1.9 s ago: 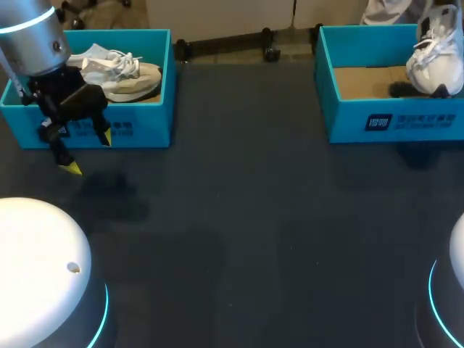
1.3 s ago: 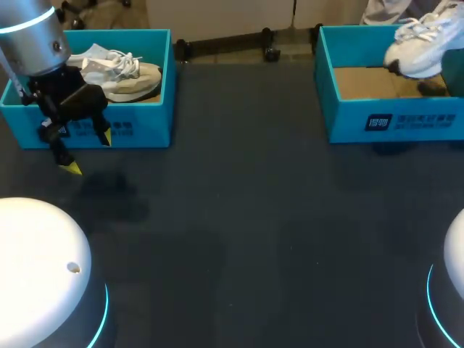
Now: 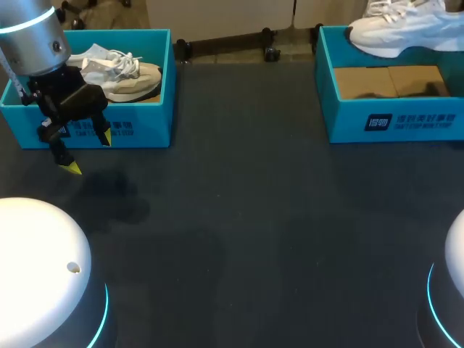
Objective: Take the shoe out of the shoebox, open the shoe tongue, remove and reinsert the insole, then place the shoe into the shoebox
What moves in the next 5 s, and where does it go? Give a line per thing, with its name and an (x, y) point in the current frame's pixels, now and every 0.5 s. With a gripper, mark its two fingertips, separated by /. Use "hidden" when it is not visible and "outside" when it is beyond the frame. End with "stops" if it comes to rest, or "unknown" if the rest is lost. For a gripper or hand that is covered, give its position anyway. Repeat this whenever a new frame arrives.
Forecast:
white sneaker: (414, 27) (410, 40) (407, 53) (406, 57) (407, 60) (407, 62) (407, 63) (408, 67) (408, 76) (406, 84) (407, 86)
robot's right gripper: outside (463, 37)/outside outside (454, 59)/(459, 58) (461, 66)/outside outside (462, 60)/outside (462, 66)/outside outside (460, 87)/outside (463, 88)/outside

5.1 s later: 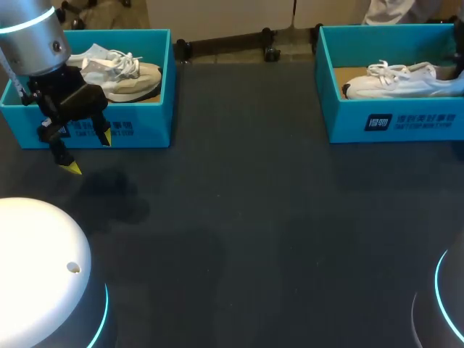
white sneaker: (407, 86) (406, 92) (405, 98) (405, 101) stops
robot's left gripper: (105, 147)/(79, 172) (105, 147)/(79, 172) (105, 147)/(79, 172) (105, 147)/(79, 172) (105, 147)/(79, 172) (105, 147)/(79, 172) (105, 147)/(79, 172) (105, 147)/(79, 172) (105, 147)/(79, 172) (91, 129)/(57, 152) (59, 101)/(17, 110)
robot's right gripper: (463, 88)/outside (463, 94)/outside (459, 103)/outside (457, 108)/(462, 107) (448, 105)/outside (442, 92)/outside (447, 81)/outside (445, 81)/outside (434, 94)/outside stops

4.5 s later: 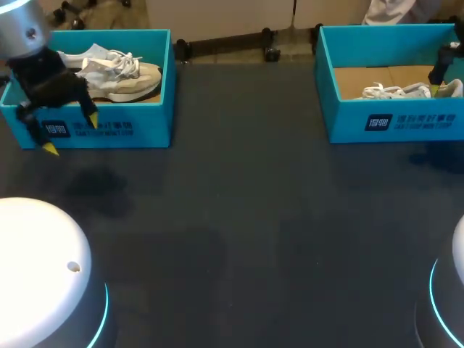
robot's left gripper: (91, 129)/(57, 152) (59, 101)/(17, 110) (36, 78)/outside (36, 70)/outside (49, 58)/(11, 59) (58, 53)/(22, 51) (66, 56)/(32, 54) (70, 58)/(37, 57) (72, 64)/(42, 63) (74, 71)/(45, 71) (73, 74)/(46, 74)

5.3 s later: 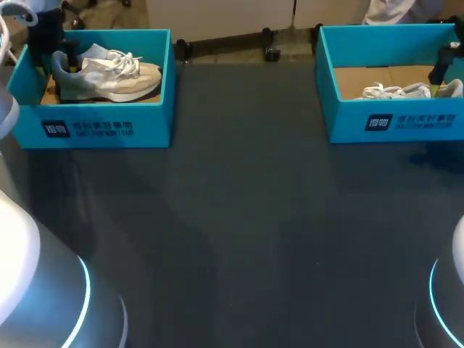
beige sneaker: (107, 75) (106, 71) (105, 66) (102, 51) (96, 24) (95, 5) (108, 35) (122, 72) (138, 110) (167, 150) (196, 181)
robot's left gripper: (71, 74)/(47, 74) (64, 79)/(56, 78) (61, 76)/(54, 76) (53, 60)/(47, 60) (45, 34)/(39, 34) (35, 9)/(27, 9) (44, 42)/(35, 41) (52, 87)/(43, 87) (62, 116)/(53, 115) (93, 151)/(85, 150) (131, 178)/(122, 177)

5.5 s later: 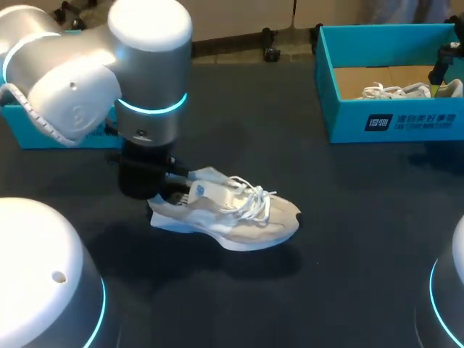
beige sneaker: (224, 212) (241, 223) (253, 232) (262, 239) (268, 244) stops
robot's left gripper: (150, 196)/(142, 195) (168, 214)/(160, 213) (189, 216)/(182, 214) (199, 224)/(191, 222) (201, 229)/(194, 227) (217, 237)/(192, 231) (224, 226)/(183, 220) (200, 199)/(156, 200) (185, 189)/(141, 196) (173, 183)/(131, 198) (158, 177)/(124, 201)

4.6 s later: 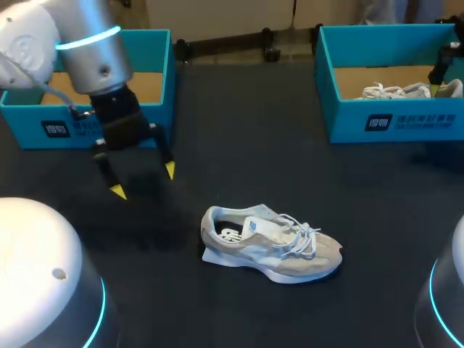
robot's left gripper: (167, 179)/(127, 197) (157, 176)/(125, 201) (160, 183)/(140, 209) (156, 190)/(148, 219) (159, 206)/(154, 239) (168, 211)/(162, 244) (172, 212)/(166, 244) (170, 213)/(162, 245) (183, 209)/(174, 239) (194, 210)/(184, 239) (205, 215)/(194, 245)

